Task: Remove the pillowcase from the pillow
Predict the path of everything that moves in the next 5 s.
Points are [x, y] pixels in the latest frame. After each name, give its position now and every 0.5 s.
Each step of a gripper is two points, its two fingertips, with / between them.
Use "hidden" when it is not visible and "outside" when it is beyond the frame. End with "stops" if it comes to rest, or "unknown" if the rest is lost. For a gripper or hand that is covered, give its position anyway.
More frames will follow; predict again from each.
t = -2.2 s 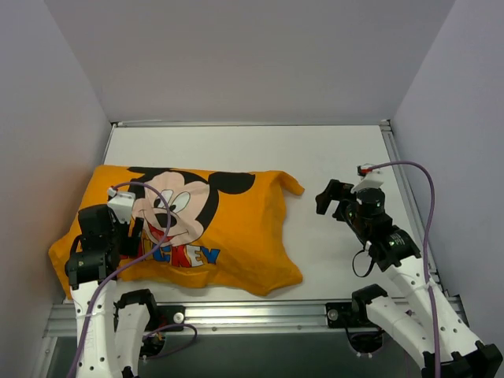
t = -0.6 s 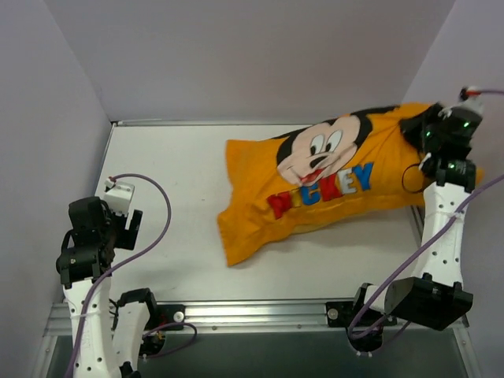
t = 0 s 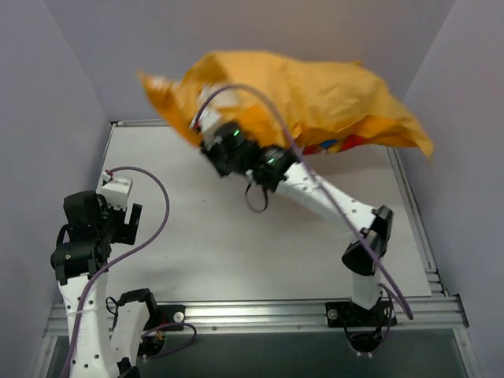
orange Mickey pillowcase: [287, 102] [212, 192] [214, 193] [204, 191] [189, 187] [192, 186] [192, 187] [193, 188] [199, 189] stops
robot's left gripper: [99, 221]/[131, 227] [103, 211]/[135, 220] [152, 207]/[173, 226] [178, 219]/[178, 219] [177, 210]/[184, 219] [166, 212]/[178, 229] [173, 222]/[174, 224] [182, 231]/[184, 239] [179, 191]/[191, 212] [184, 193]/[193, 206] [184, 183]/[197, 197]
robot's right gripper: [210, 162]/[210, 161] [206, 284]/[215, 260] [243, 216]/[264, 202] [242, 185]/[243, 185] [235, 139]/[254, 138] [208, 200]/[225, 191] [217, 208]/[217, 208] [225, 195]/[225, 195] [234, 188]/[234, 188] [237, 190]/[237, 190] [245, 190]/[245, 190]

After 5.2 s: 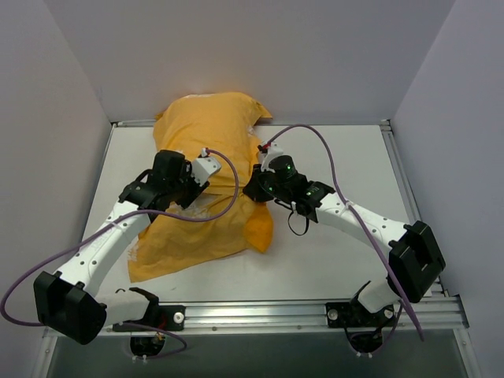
orange Mickey pillowcase: [202, 187] [201, 186] [210, 183] [213, 184] [214, 186] [217, 188] [220, 189] stops
white pillow: [203, 178] [203, 178] [211, 177] [214, 177] [215, 179] [218, 182] stops
robot's left gripper: [187, 186]/[195, 195] [194, 194]/[194, 194] [212, 180]/[212, 180] [220, 187]/[220, 187] [216, 189]/[219, 191] [217, 178]/[217, 178] [214, 171]/[214, 171] [217, 170]/[231, 191] [232, 189]/[237, 204] [235, 199]/[241, 222] [237, 198]/[245, 223]
robot's right gripper: [244, 190]/[244, 190] [239, 196]/[263, 192] [232, 205]/[251, 196] [219, 189]/[219, 189] [226, 209]/[226, 209] [243, 222]/[243, 222] [278, 238]/[278, 238] [267, 217]/[276, 218] [249, 216]/[258, 218] [258, 220]/[258, 220] [259, 226]/[259, 226]

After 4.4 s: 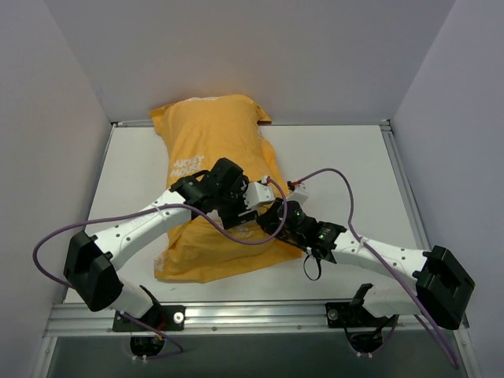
orange Mickey pillowcase: [220, 190] [221, 190] [222, 191] [221, 192] [215, 193] [212, 192] [211, 187] [211, 184] [207, 181] [204, 176] [207, 173]
white pillow: [220, 183] [221, 183] [222, 184] [222, 184] [220, 182] [220, 178] [221, 173] [222, 170] [222, 168] [221, 164] [222, 160]
robot's left gripper: [235, 200]/[241, 222] [236, 198]/[243, 222] [243, 202]/[249, 220] [249, 208]/[249, 208] [221, 200]/[221, 201] [224, 185]/[224, 185] [239, 170]/[239, 170] [239, 168]/[239, 168] [235, 160]/[235, 160] [232, 150]/[232, 150] [229, 146]/[230, 146]
robot's right gripper: [257, 220]/[257, 220] [259, 226]/[259, 226] [263, 231]/[263, 231] [283, 215]/[283, 215] [290, 218]/[290, 218] [273, 213]/[278, 214] [260, 212]/[275, 206] [227, 205]/[246, 194] [224, 239]/[226, 238] [222, 236]/[222, 236] [236, 223]/[256, 214]

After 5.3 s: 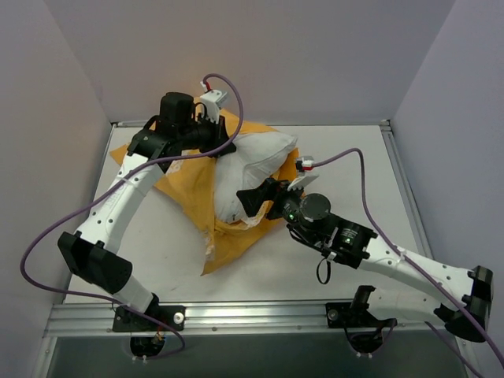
orange Mickey pillowcase: [207, 176] [209, 175] [209, 175] [208, 176] [207, 174] [211, 169] [208, 162] [199, 155] [194, 153] [196, 155] [211, 171]
white pillow: [223, 161] [223, 161] [223, 163] [224, 165] [224, 165] [224, 158] [220, 148] [214, 138] [213, 138] [220, 149] [236, 180]
robot's left gripper: [235, 147]/[235, 147] [236, 147]/[236, 147] [234, 151]/[240, 154] [218, 153]/[235, 173] [210, 189]/[216, 197] [207, 206]/[207, 206] [212, 207]/[212, 208] [210, 173]/[220, 200] [209, 194]/[209, 194] [188, 193]/[188, 193] [194, 199]/[201, 224]
robot's right gripper: [237, 192]/[261, 190] [221, 185]/[246, 192] [233, 188]/[234, 188] [236, 194]/[238, 194] [235, 194]/[237, 194] [246, 181]/[247, 181] [246, 174]/[247, 174] [230, 143]/[231, 144] [230, 133]/[231, 134] [244, 159]/[245, 159] [273, 220]/[274, 220]

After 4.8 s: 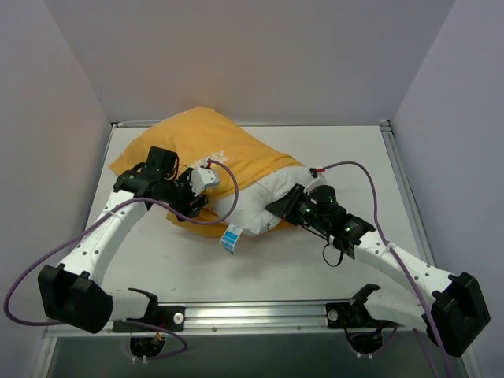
orange Mickey pillowcase: [205, 166] [223, 181] [232, 182] [235, 182] [232, 194] [227, 200] [214, 205] [201, 214] [197, 216] [198, 216] [178, 205]
white pillow: [228, 176] [252, 187] [259, 184] [263, 182] [262, 189] [272, 193] [261, 199] [239, 210] [233, 216] [234, 215] [231, 206]
robot's left gripper: [191, 198]/[199, 215] [162, 186]/[181, 198] [132, 203]/[155, 212] [146, 211]/[147, 211] [119, 215]/[119, 215] [92, 216]/[92, 216] [87, 225]/[87, 225] [130, 182]/[151, 199] [241, 174]/[252, 196] [268, 184]/[268, 184] [221, 158]/[221, 158]
robot's right gripper: [267, 206]/[268, 207] [298, 213]/[299, 213] [320, 205]/[321, 206] [323, 200]/[325, 201] [333, 195]/[334, 195] [353, 191]/[354, 193] [343, 187]/[344, 188] [310, 224]/[311, 224] [297, 236]/[298, 237] [297, 236]/[298, 236] [300, 232]/[301, 232]

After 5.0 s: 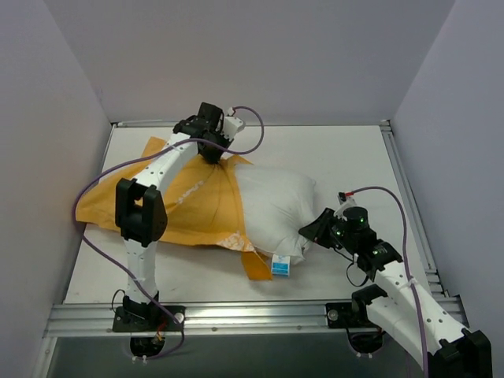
orange Mickey pillowcase: [176, 204] [177, 223] [173, 220] [171, 220] [169, 220] [169, 221] [169, 221] [180, 212] [154, 214] [151, 217] [150, 217]
white pillow: [231, 206] [224, 216] [220, 215] [219, 215] [216, 212] [213, 210] [215, 207] [232, 200] [205, 213] [195, 216] [194, 216]
robot's left gripper: [217, 160]/[217, 160] [211, 178]/[211, 178] [212, 180]/[212, 180] [212, 179]/[212, 179] [212, 180]/[212, 180] [188, 157]/[207, 175] [129, 222]/[151, 235] [141, 233]/[141, 233] [105, 228]/[105, 228] [102, 213]/[102, 213] [104, 214]/[104, 214]
robot's right gripper: [300, 231]/[301, 232] [284, 220]/[297, 224] [272, 216]/[285, 219] [282, 214]/[290, 217] [258, 212]/[271, 215] [264, 210]/[265, 210] [268, 204]/[270, 204] [286, 191]/[287, 192] [347, 155]/[348, 155] [304, 168]/[309, 168] [197, 201]/[220, 186]

